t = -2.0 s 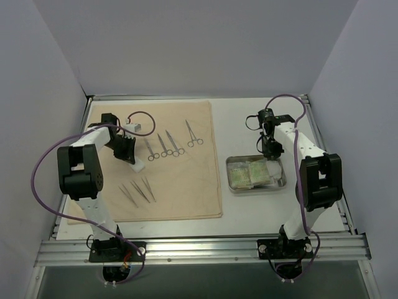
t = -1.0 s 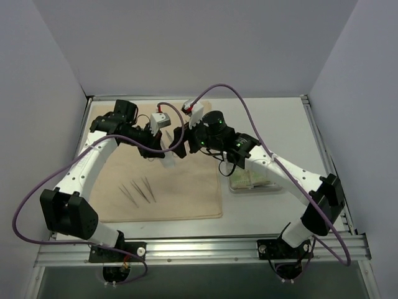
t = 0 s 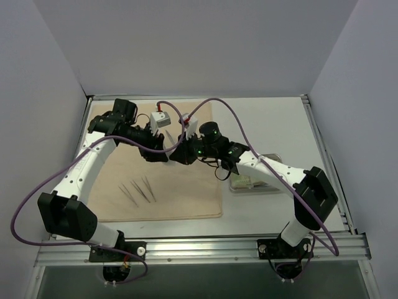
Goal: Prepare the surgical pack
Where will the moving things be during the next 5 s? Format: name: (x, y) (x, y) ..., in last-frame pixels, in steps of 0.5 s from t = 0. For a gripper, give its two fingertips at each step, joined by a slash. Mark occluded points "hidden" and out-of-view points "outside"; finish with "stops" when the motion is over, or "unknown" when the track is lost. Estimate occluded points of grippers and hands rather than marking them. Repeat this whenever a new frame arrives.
white gauze pad: (171, 159) (225, 156) (262, 160) (272, 170) (275, 172) stops
robot's left gripper: (164, 152)/(168, 160) (149, 137)/(161, 147) (150, 138)/(161, 148) (150, 138)/(161, 148) (149, 138)/(161, 148) (147, 138)/(159, 148) (147, 138)/(159, 148) (146, 139)/(158, 148) (145, 140)/(157, 148) (124, 139)/(139, 145) (89, 163)/(109, 162)
robot's right gripper: (171, 157)/(172, 156) (235, 145)/(237, 145) (266, 161)/(268, 162) (271, 173)/(273, 173) (276, 175)/(278, 175) (277, 175)/(284, 176) (274, 160)/(284, 160) (279, 177)/(281, 176) (279, 178)/(280, 177) (259, 141)/(269, 140) (182, 152)/(192, 150)

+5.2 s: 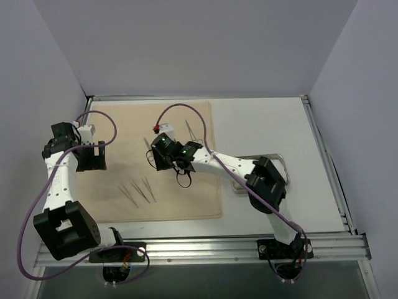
metal tweezers: (149, 189) (149, 189) (149, 189) (172, 182) (206, 170) (240, 158) (244, 162) (247, 163) stops
robot's left gripper: (85, 169)/(106, 167) (81, 170)/(102, 167) (81, 169)/(101, 167) (81, 169)/(101, 167) (88, 159)/(107, 158) (90, 160)/(109, 159) (90, 160)/(108, 159) (90, 160)/(108, 159) (89, 160)/(107, 159) (89, 159)/(107, 159) (84, 168)/(103, 167)
robot's right gripper: (158, 164)/(168, 161) (144, 185)/(151, 182) (145, 190)/(150, 187) (150, 187)/(152, 186) (204, 141)/(205, 139) (241, 156)/(241, 154) (249, 162)/(248, 160) (247, 163)/(247, 161) (247, 168)/(247, 164) (248, 163)/(249, 156) (204, 133)/(213, 125)

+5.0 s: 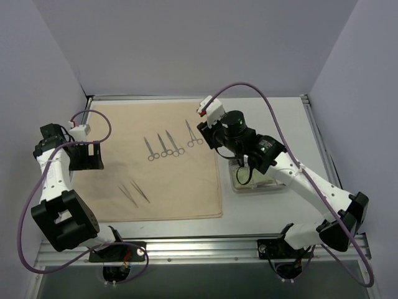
metal tweezers: (140, 191) (140, 191) (140, 191) (140, 192) hidden (241, 164) (244, 168) stops
robot's left gripper: (84, 168)/(103, 167) (80, 173)/(100, 172) (82, 174)/(102, 173) (82, 174)/(102, 173) (84, 173)/(104, 172) (86, 172)/(105, 171) (86, 172)/(105, 171) (86, 172)/(105, 171) (88, 172)/(106, 172) (118, 173)/(130, 183) (125, 179)/(122, 191)
robot's right gripper: (204, 133)/(213, 125) (142, 181)/(149, 175) (138, 194)/(144, 189) (140, 193)/(142, 192) (187, 149)/(188, 147) (246, 159)/(246, 157) (249, 169)/(248, 167) (248, 168)/(248, 167) (248, 171)/(247, 168) (248, 166)/(248, 159) (240, 149)/(242, 137)

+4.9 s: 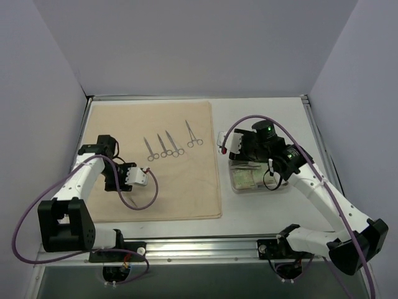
metal tweezers: (128, 196) (128, 196) (127, 194) (127, 194) (126, 194) (127, 189) (140, 171) (157, 170) (189, 160) (250, 165) (250, 168)
robot's left gripper: (124, 179)/(121, 191) (131, 184)/(125, 195) (128, 191)/(126, 195) (127, 193)/(127, 194) (127, 194)/(126, 195) (127, 190)/(127, 190) (136, 172)/(136, 172) (152, 175)/(152, 175) (187, 159)/(187, 159) (246, 168)/(246, 168) (243, 174)/(243, 174)
robot's right gripper: (240, 149)/(243, 137) (238, 157)/(241, 146) (237, 158)/(240, 146) (236, 158)/(239, 147) (236, 158)/(239, 147) (234, 157)/(238, 146) (199, 174)/(203, 163) (174, 178)/(178, 168) (246, 125)/(259, 122) (290, 136)/(307, 139) (290, 139)/(308, 142)

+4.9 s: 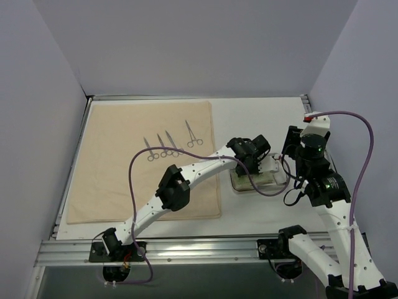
robot's left gripper: (242, 174)/(242, 174) (244, 174)/(244, 174) (248, 175)/(248, 175) (246, 172)/(246, 172) (245, 170)/(246, 174) (249, 166)/(251, 173) (194, 136)/(199, 143) (105, 142)/(114, 144) (106, 153)/(113, 153) (109, 152)/(115, 152) (111, 153)/(117, 153)
robot's right gripper: (291, 139)/(308, 142) (288, 140)/(306, 142) (286, 140)/(303, 142) (284, 140)/(301, 142) (283, 142)/(301, 143) (283, 138)/(302, 139) (269, 104)/(298, 105) (215, 97)/(227, 96) (179, 127)/(187, 123) (192, 132)/(200, 129) (191, 131)/(197, 128)

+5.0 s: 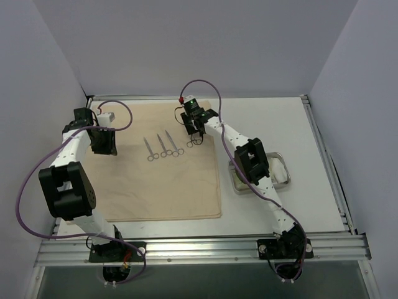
ring-handled steel forceps: (193, 135) (193, 135) (193, 135) (193, 135) (193, 136) (194, 137) (190, 140) (190, 140) (191, 140) (192, 141) (197, 147)
robot's right gripper: (190, 131)/(197, 128) (188, 133)/(195, 130) (188, 135)/(194, 132) (189, 135)/(192, 134) (189, 136)/(192, 134) (189, 135)/(191, 134) (187, 126)/(189, 125) (184, 138)/(188, 135) (187, 141)/(191, 138) (189, 141)/(191, 139) (194, 150)/(196, 148)

